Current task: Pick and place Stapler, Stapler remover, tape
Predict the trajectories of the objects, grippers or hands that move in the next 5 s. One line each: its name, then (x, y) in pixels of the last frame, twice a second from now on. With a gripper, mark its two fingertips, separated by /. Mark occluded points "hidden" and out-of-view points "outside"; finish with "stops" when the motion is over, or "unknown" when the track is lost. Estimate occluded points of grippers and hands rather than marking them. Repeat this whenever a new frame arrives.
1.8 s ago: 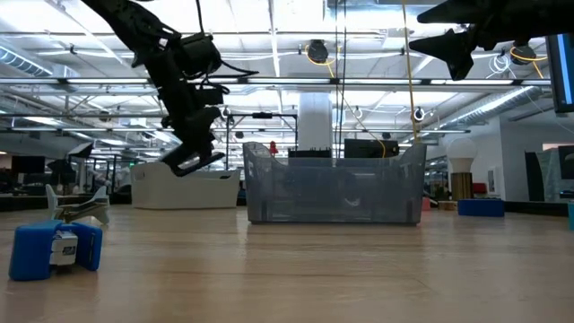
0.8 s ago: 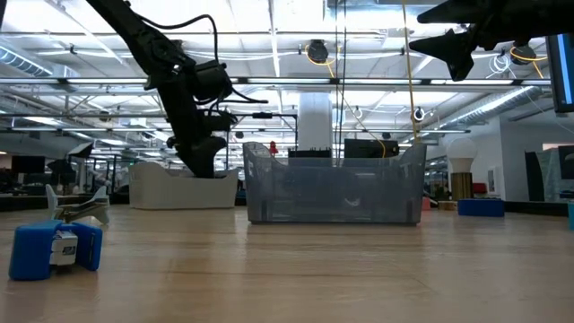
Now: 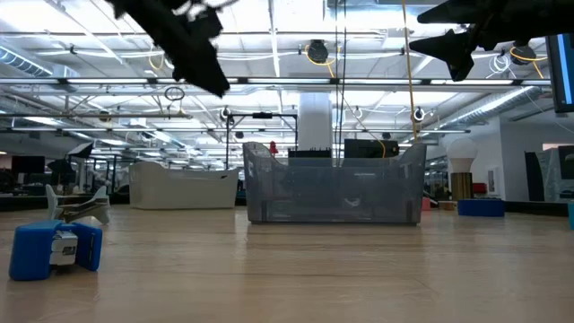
robot's left gripper: (226, 96)/(231, 91) (171, 80)/(156, 72) (146, 113)/(117, 106) (112, 86)/(53, 70) outside outside outside outside outside outside outside

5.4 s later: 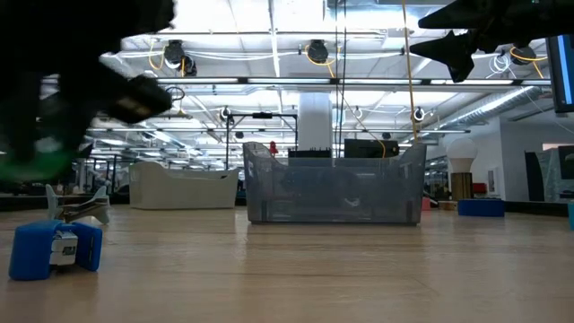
green tape: (32, 165) (160, 127) hidden hidden hidden hidden hidden hidden hidden hidden hidden
robot's left gripper: (56, 172)/(34, 168) (232, 93)/(233, 93) (182, 147)/(184, 149) (161, 171)/(163, 173) (151, 180)/(153, 183) (150, 178)/(152, 182) (152, 170)/(156, 177) (180, 125)/(181, 118) (216, 28)/(187, 14) (188, 71)/(119, 54) (135, 175)/(27, 173)

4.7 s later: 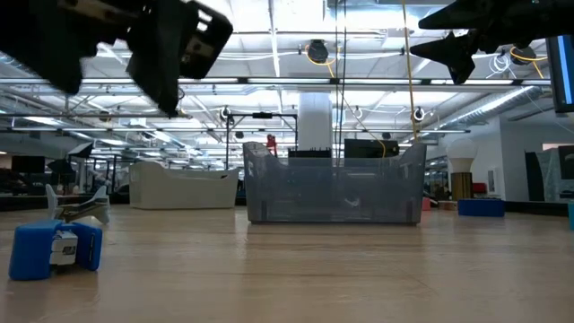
small blue stapler: (56, 249) (56, 249) (56, 249) (74, 248) (113, 204) (163, 132) (194, 89) hidden hidden hidden hidden
robot's left gripper: (165, 101)/(77, 86) (116, 216)/outside (111, 245)/outside (95, 249)/(29, 257) (173, 206)/(155, 205) (210, 86)/(209, 84) (195, 113)/(198, 114) (164, 159)/(167, 160) (156, 178)/(159, 180) (151, 179)/(154, 180) (150, 177)/(156, 181)

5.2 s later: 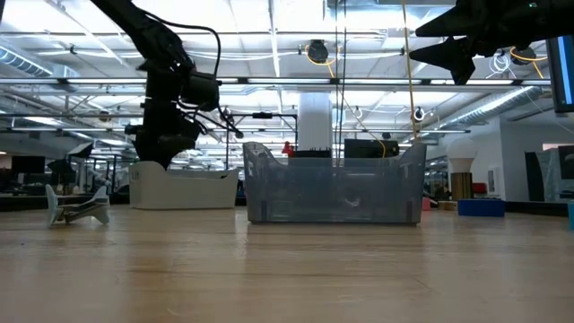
robot's left gripper: (149, 177)/(157, 181) (241, 125)/(244, 125) (286, 142)/(286, 146) (294, 168)/(294, 171) (292, 184)/(291, 187) (290, 196)/(289, 199) (284, 203)/(282, 205) (283, 204)/(282, 206) (281, 202)/(281, 203) (286, 161)/(287, 161) (282, 157)/(283, 157)

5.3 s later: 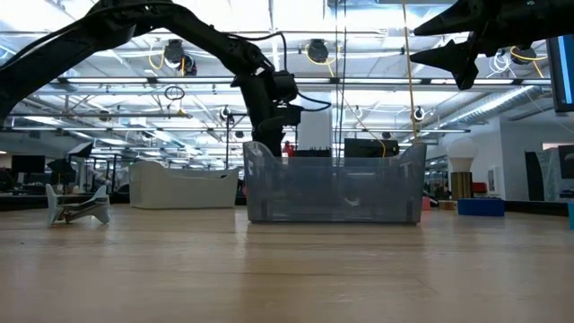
yellow tape: hidden hidden hidden hidden hidden (236, 146) (209, 163) (204, 169) (209, 171) (216, 173) (216, 174)
robot's left gripper: (280, 168)/(282, 167) (277, 189)/(274, 189) (281, 201)/(277, 205) (278, 208)/(276, 210) (273, 204)/(273, 205) (242, 147)/(243, 148) (196, 166)/(196, 167) (203, 172)/(201, 172) (206, 163)/(205, 164) (212, 168)/(210, 168) (209, 178)/(208, 178)

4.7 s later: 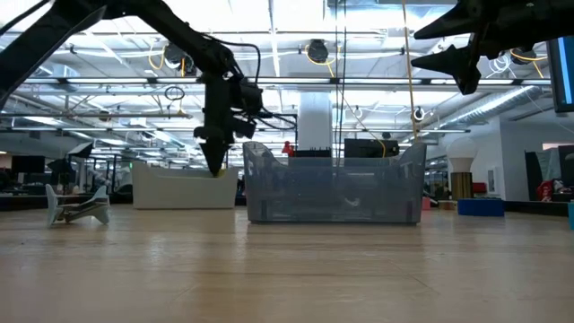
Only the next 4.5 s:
white plastic bin: (185, 188) (186, 188) (188, 188) (188, 188) (188, 188) (188, 188) (189, 187) (193, 184) (200, 178) (207, 177)
robot's left gripper: (215, 175)/(214, 175) (210, 178)/(209, 178) (213, 179)/(211, 179) (225, 155)/(227, 154) (282, 140)/(292, 134) (284, 183)/(298, 179) (283, 188)/(297, 185) (275, 209)/(290, 209) (272, 211)/(287, 210) (282, 206)/(286, 206)

